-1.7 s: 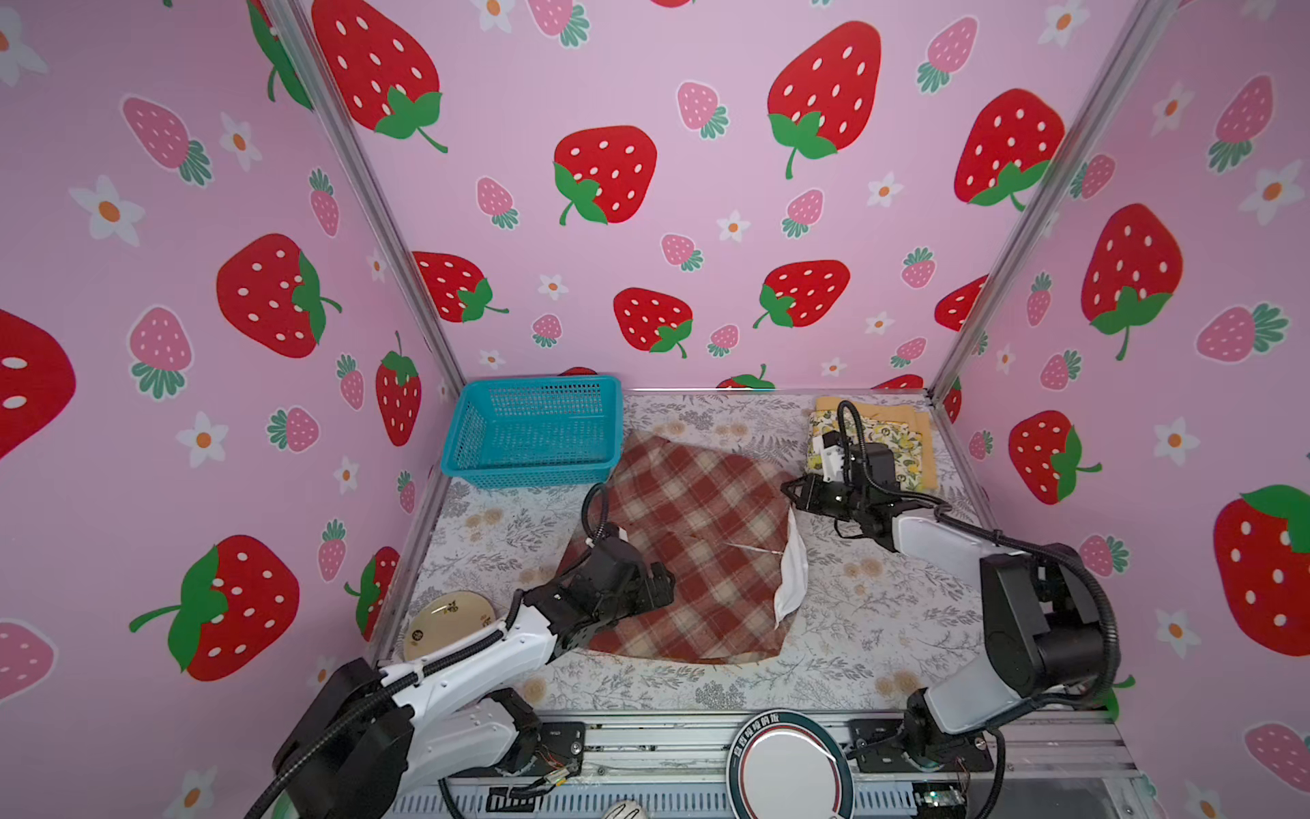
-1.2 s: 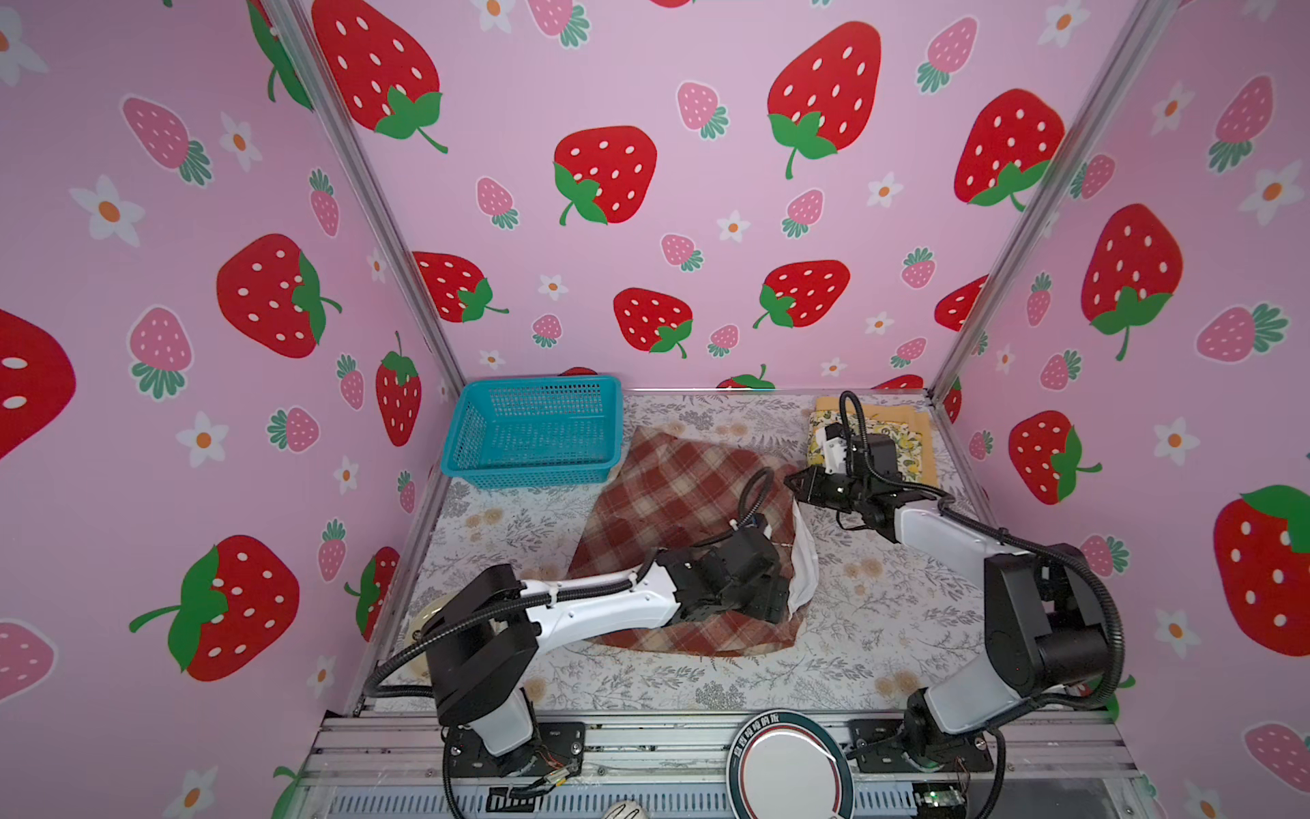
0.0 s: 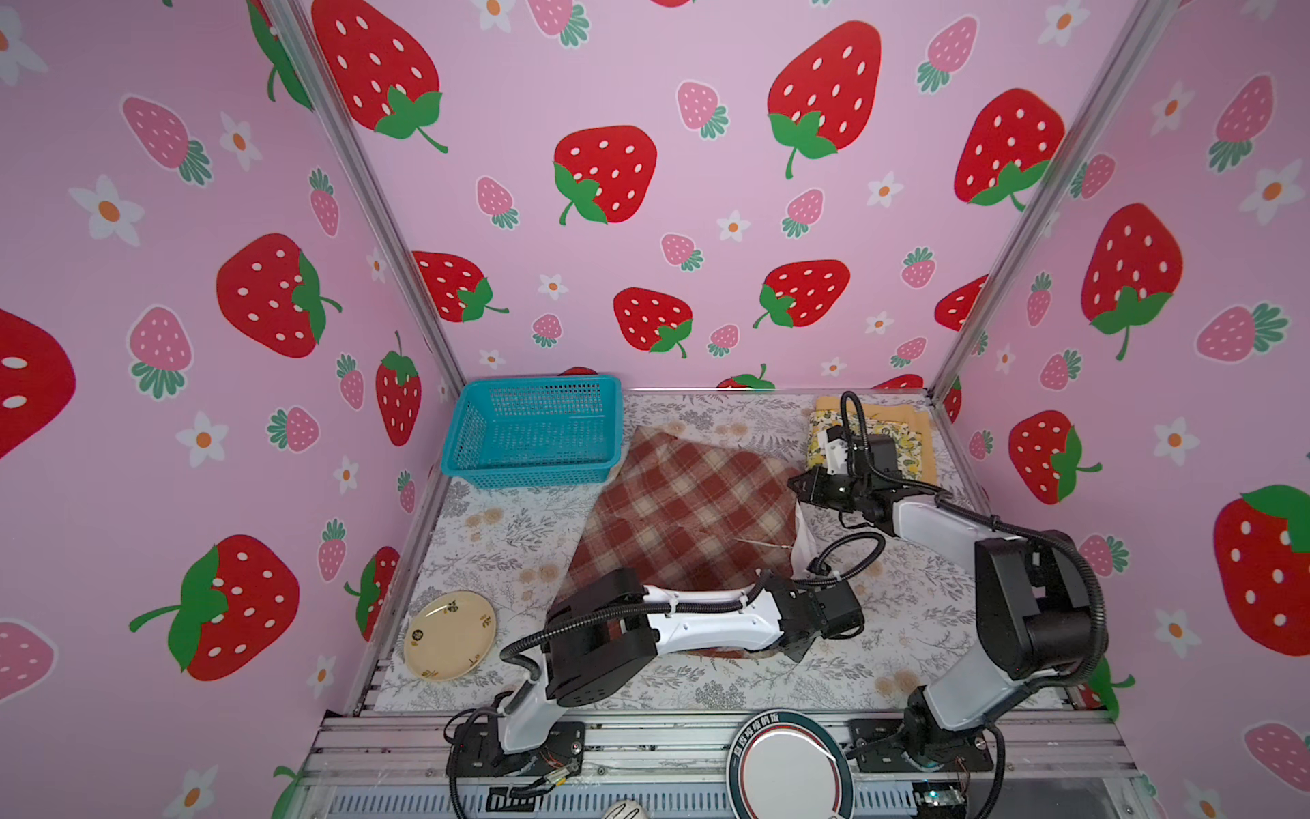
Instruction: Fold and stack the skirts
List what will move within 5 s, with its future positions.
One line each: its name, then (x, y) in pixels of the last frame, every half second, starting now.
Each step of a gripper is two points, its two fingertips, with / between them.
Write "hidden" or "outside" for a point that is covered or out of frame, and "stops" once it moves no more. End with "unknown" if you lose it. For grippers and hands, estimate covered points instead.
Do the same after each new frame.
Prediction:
red plaid skirt: (688, 549) (684, 545) (684, 541) (682, 542) (682, 543) (682, 544) (682, 546) (698, 552) (716, 559) stops
robot's left gripper: (783, 615)/(792, 621) (772, 604)/(773, 605) (754, 587)/(755, 587) (760, 602)/(761, 602) (762, 613)/(763, 613) (745, 609)/(746, 609) (741, 621)/(741, 621) (807, 641)/(808, 642) (815, 663)/(835, 677) (676, 528)/(726, 528) (674, 511)/(717, 504)
robot's right gripper: (791, 481)/(792, 481) (794, 477)/(795, 477) (800, 474)/(800, 474) (800, 480)/(801, 481) (807, 473)/(809, 475) (814, 471)/(814, 472) (812, 487)/(812, 488) (820, 481)/(821, 482) (826, 459)/(837, 466) (799, 470)/(832, 480) (765, 567)/(802, 569)

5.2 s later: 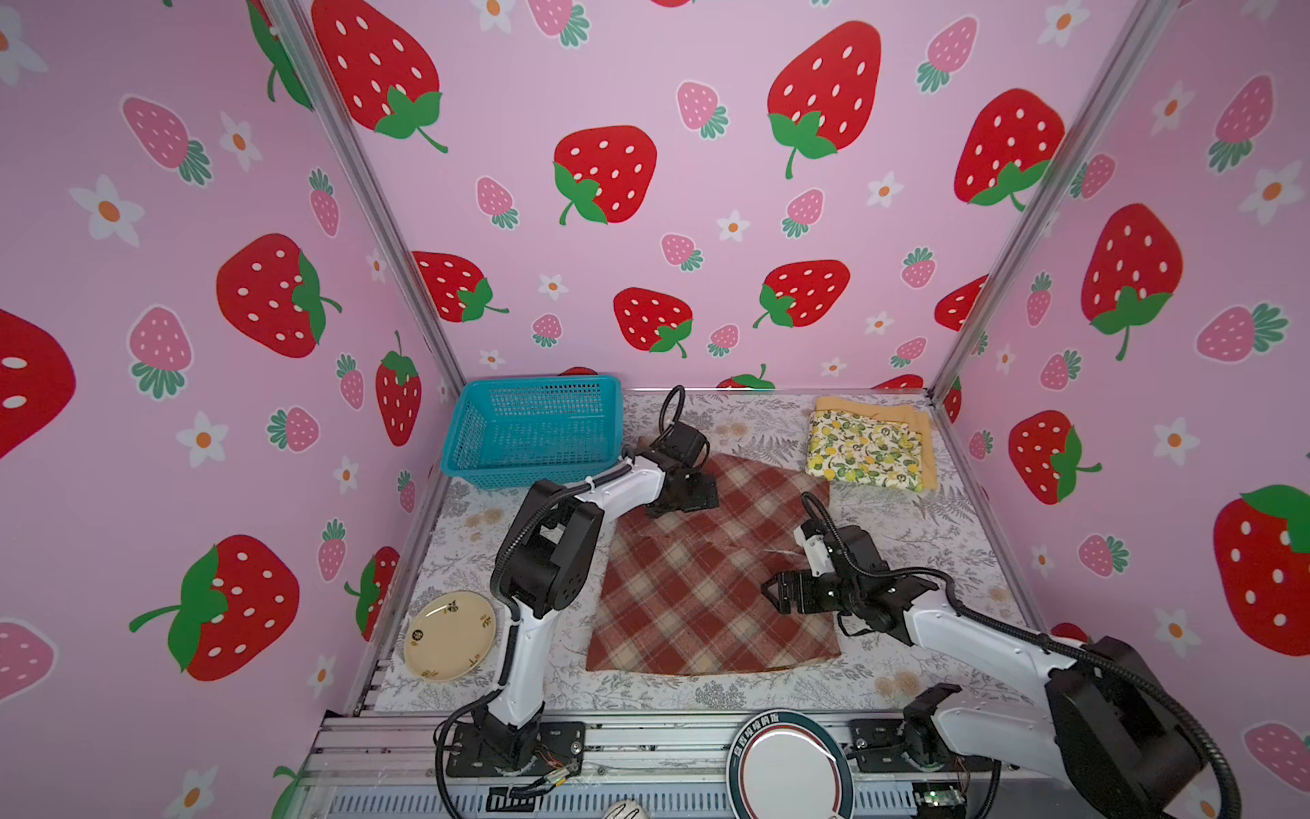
red plaid skirt: (714, 563) (702, 555) (701, 546) (697, 541) (697, 538) stops
robot's left gripper: (673, 503)/(714, 495) (681, 471)/(720, 462) (696, 457)/(734, 445) (626, 468)/(667, 448) (561, 587)/(598, 554) (559, 623)/(582, 598) (554, 612)/(573, 588) (559, 591)/(575, 572) (565, 590)/(574, 579) (570, 543)/(572, 541) (573, 527)/(574, 526)
robot's right gripper: (763, 585)/(801, 586) (733, 584)/(771, 584) (710, 568)/(751, 561) (720, 580)/(762, 553) (709, 610)/(750, 575) (707, 613)/(748, 580) (705, 616)/(746, 583) (703, 619)/(743, 585) (709, 622)/(750, 589) (713, 653)/(749, 615) (724, 665)/(752, 634)

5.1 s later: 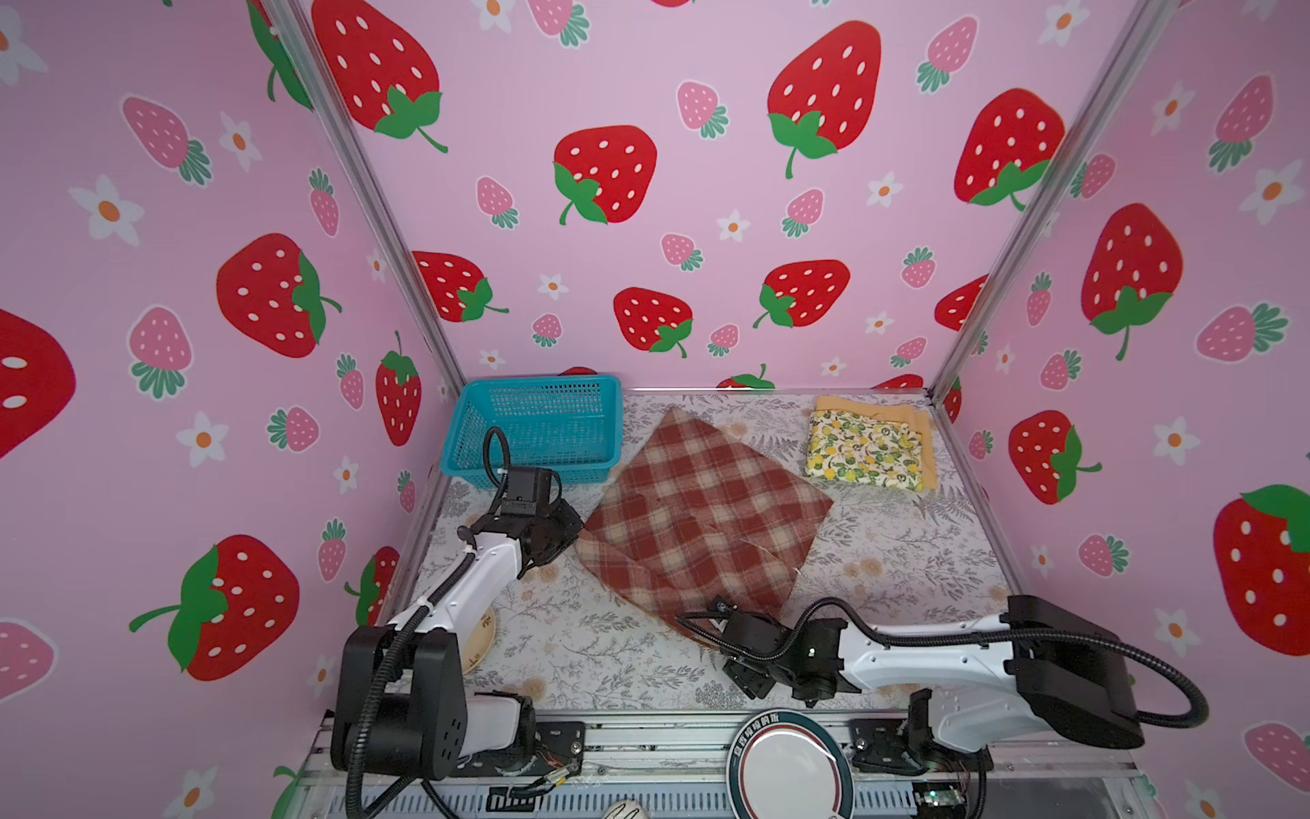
robot's left gripper: (573, 526)/(574, 524) (571, 518)/(572, 517) (572, 516)/(573, 515) (560, 518)/(561, 516) (603, 462)/(605, 461) (633, 435)/(635, 434) (659, 424)/(660, 423) (660, 436)/(663, 434) (653, 430)/(665, 421) (654, 451)/(685, 432) (641, 507)/(677, 490)
robot's right gripper: (727, 665)/(753, 638) (730, 655)/(742, 644) (732, 654)/(734, 653) (723, 665)/(725, 663) (739, 632)/(740, 631) (758, 601)/(759, 600) (776, 577)/(778, 577) (787, 565)/(789, 566) (785, 550)/(794, 551) (771, 522)/(801, 520) (757, 583)/(794, 581)

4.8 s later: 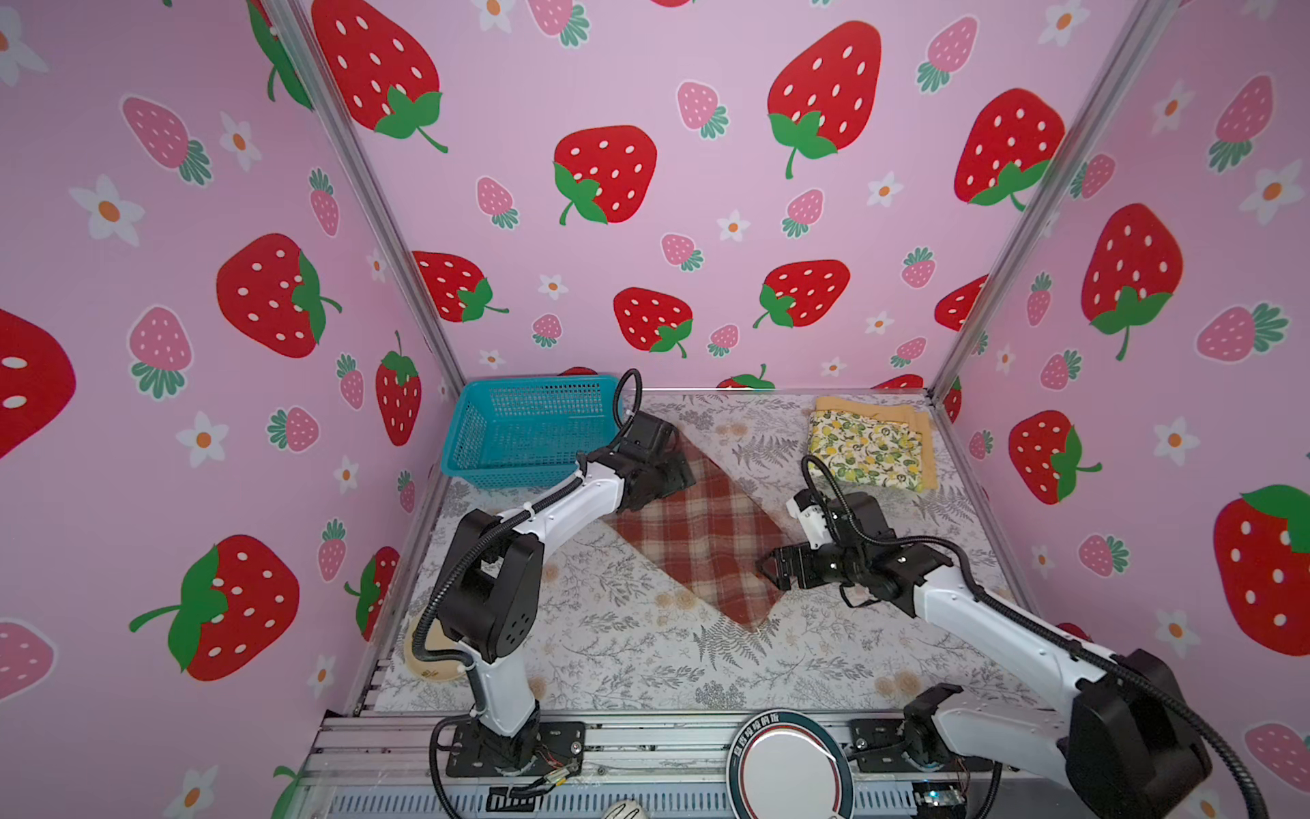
red plaid skirt: (700, 526) (702, 526) (699, 536) (701, 550) (702, 554) (702, 555) (711, 551) (739, 541) (768, 530) stops
robot's left gripper: (654, 488)/(689, 469) (631, 522)/(667, 506) (639, 558)/(675, 539) (663, 606)/(700, 586) (680, 527)/(723, 511) (689, 537)/(731, 523) (691, 541)/(732, 527) (709, 526)/(751, 514) (780, 537)/(819, 527) (804, 556)/(840, 545) (738, 500)/(777, 490)
robot's right gripper: (757, 563)/(794, 559) (758, 577)/(795, 579) (761, 536)/(797, 541) (758, 489)/(795, 490) (785, 535)/(822, 538) (784, 547)/(813, 550) (785, 543)/(786, 544) (816, 520)/(818, 520) (848, 493)/(850, 493) (836, 484)/(839, 484) (835, 479)/(838, 480)

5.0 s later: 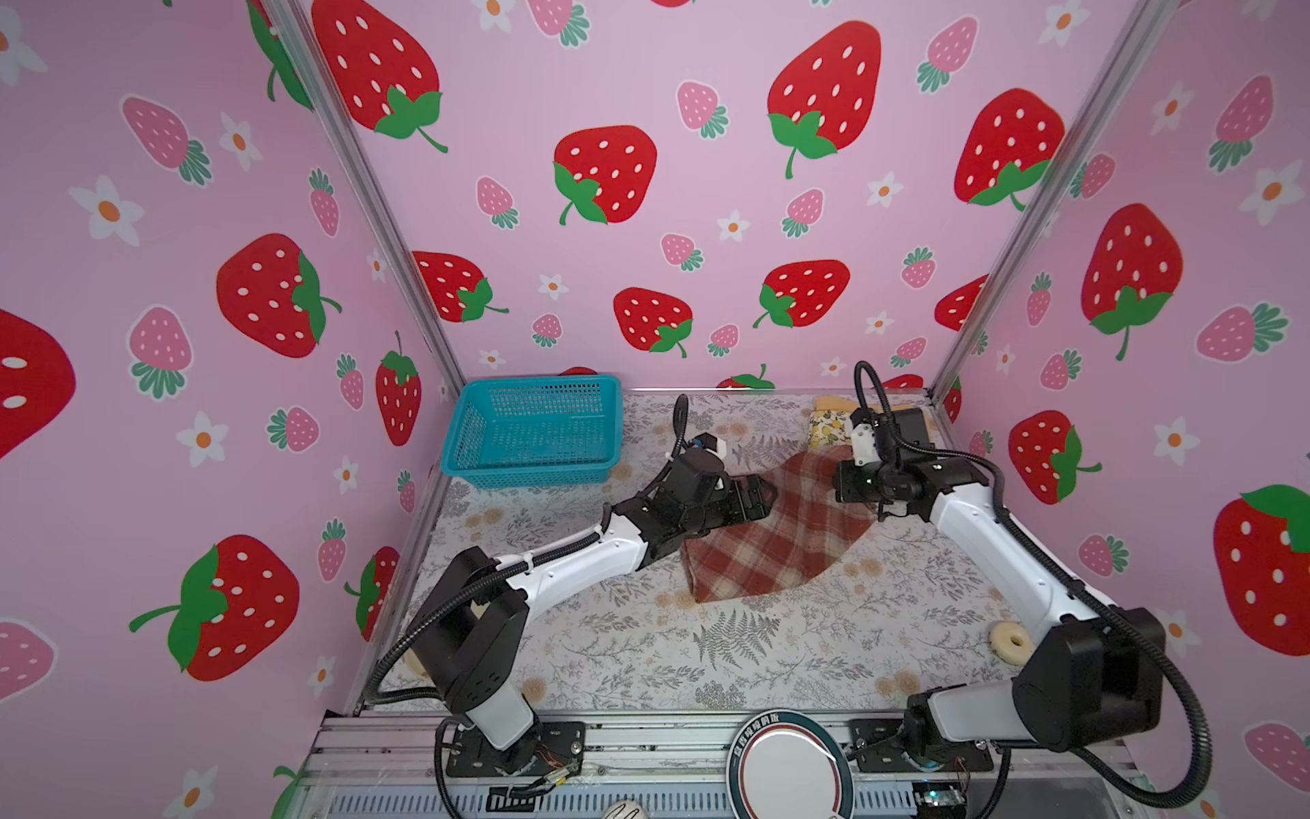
red plaid skirt: (774, 528) (763, 530) (746, 534) (741, 534) (737, 534) (736, 535) (739, 537) (742, 538) (733, 535) stops
robot's left gripper: (738, 500)/(778, 490) (696, 544)/(736, 534) (699, 541)/(738, 532) (696, 545)/(735, 536) (682, 532)/(722, 522) (688, 530)/(729, 522) (736, 538)/(775, 529) (717, 560)/(754, 548) (695, 526)/(728, 510) (706, 498)/(739, 483) (686, 506)/(718, 486)
robot's right gripper: (835, 479)/(838, 480) (809, 486)/(812, 486) (755, 508)/(757, 509) (740, 518)/(742, 519) (719, 502)/(729, 513) (713, 433)/(730, 450) (723, 465)/(745, 482) (732, 484)/(754, 500) (755, 523)/(773, 542) (713, 541)/(737, 556) (718, 470)/(741, 474)

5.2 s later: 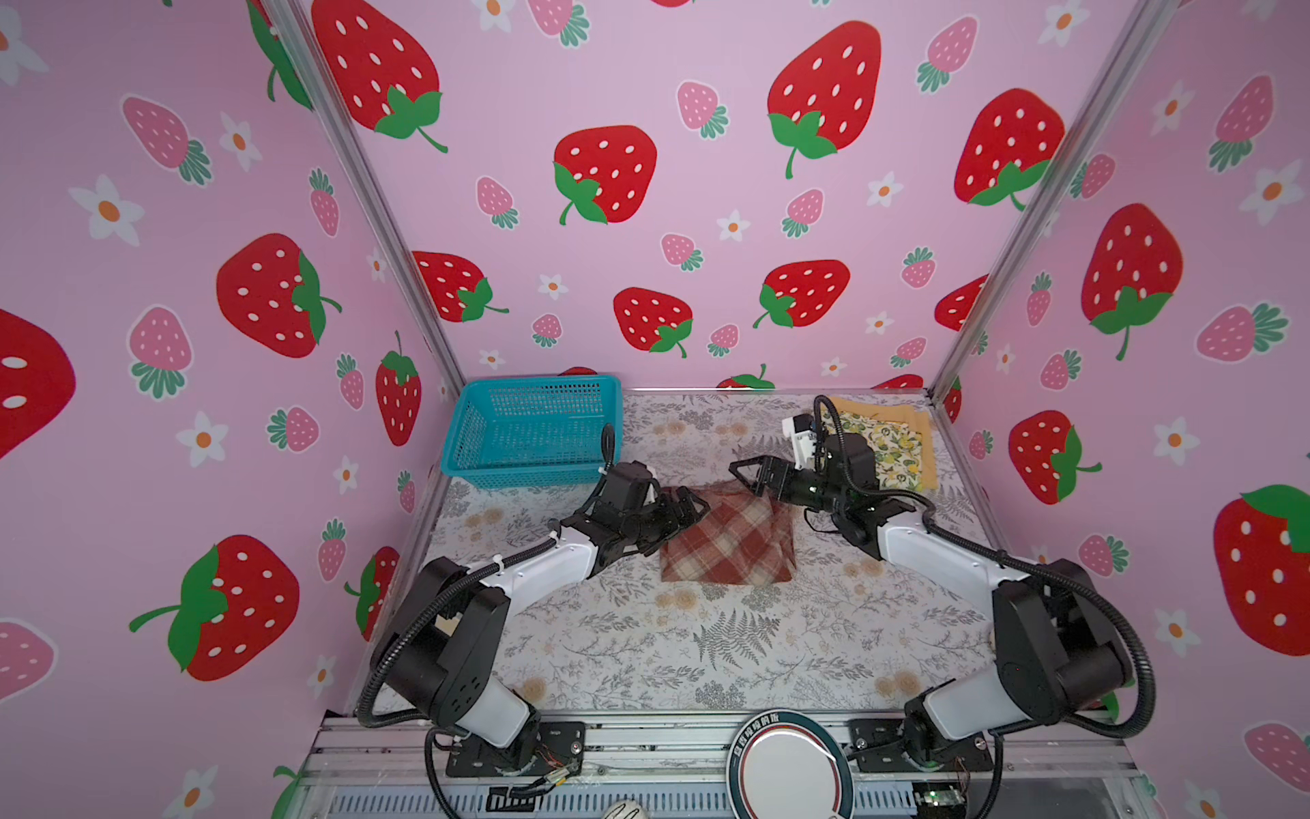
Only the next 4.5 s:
robot's left gripper: (677, 525)/(708, 502) (687, 532)/(715, 509) (687, 554)/(714, 533) (688, 538)/(717, 517) (697, 504)/(724, 483) (699, 499)/(723, 478) (697, 497)/(720, 475) (670, 479)/(709, 466) (629, 522)/(673, 509) (628, 526)/(672, 513)
robot's right gripper: (731, 468)/(755, 476) (719, 475)/(740, 487) (720, 479)/(741, 493) (730, 455)/(751, 466) (748, 502)/(769, 510) (752, 553)/(773, 562) (760, 544)/(786, 553) (772, 515)/(811, 521) (759, 528)/(795, 532) (760, 528)/(763, 529)

